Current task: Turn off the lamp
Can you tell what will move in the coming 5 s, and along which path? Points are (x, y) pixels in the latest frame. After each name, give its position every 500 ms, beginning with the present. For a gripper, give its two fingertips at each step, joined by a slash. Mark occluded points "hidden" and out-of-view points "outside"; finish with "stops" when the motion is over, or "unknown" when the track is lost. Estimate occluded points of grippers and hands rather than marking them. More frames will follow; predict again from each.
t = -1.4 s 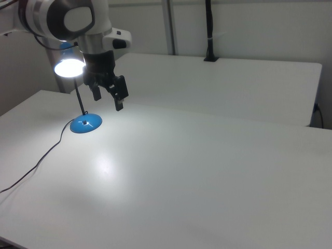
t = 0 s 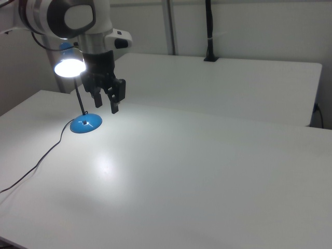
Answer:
gripper: (115, 113)/(100, 107) (103, 117)/(103, 117) (91, 121)/(91, 121) (89, 119)/(89, 119) (89, 117)/(89, 117) (87, 124)/(87, 124) (84, 125)/(84, 125) (83, 120)/(83, 120) (85, 124)/(85, 124) (85, 124)/(85, 124) (96, 125)/(93, 125)

